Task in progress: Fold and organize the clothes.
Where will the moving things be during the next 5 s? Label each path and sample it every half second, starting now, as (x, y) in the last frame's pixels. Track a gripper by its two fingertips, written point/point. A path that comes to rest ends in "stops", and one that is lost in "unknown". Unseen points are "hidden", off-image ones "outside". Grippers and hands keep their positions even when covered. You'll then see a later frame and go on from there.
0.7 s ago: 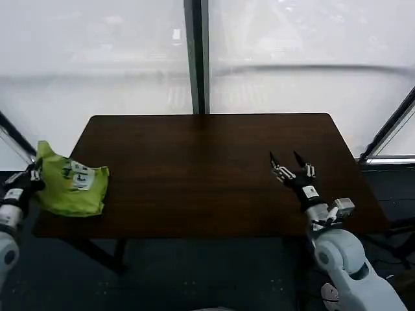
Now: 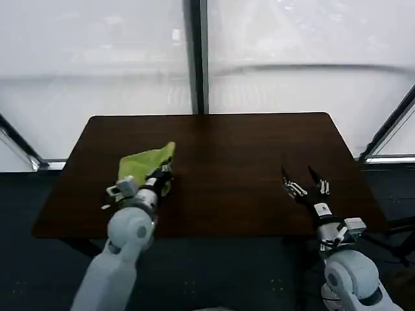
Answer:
lime green T-shirt: (144, 175) (163, 177) (169, 178) (169, 178) (176, 179) (200, 179) (214, 179) stops
left gripper: (170, 157)/(172, 157) (179, 150)/(198, 153) (160, 151)/(184, 152) (143, 156)/(168, 154) (138, 159)/(162, 156) (137, 159)/(162, 157) (132, 168)/(158, 167) (123, 182)/(151, 183) (115, 205)/(145, 206) (112, 211)/(141, 213) (110, 213)/(140, 215)
right gripper: (282, 166)/(308, 165) (257, 170)/(280, 169) (217, 178)/(239, 175) (197, 182)/(214, 179) (209, 184)/(215, 182) (239, 183)/(241, 182) (268, 182)/(279, 180) (292, 181)/(318, 179) (303, 209)/(337, 207) (297, 218)/(327, 216) (296, 218)/(326, 217)

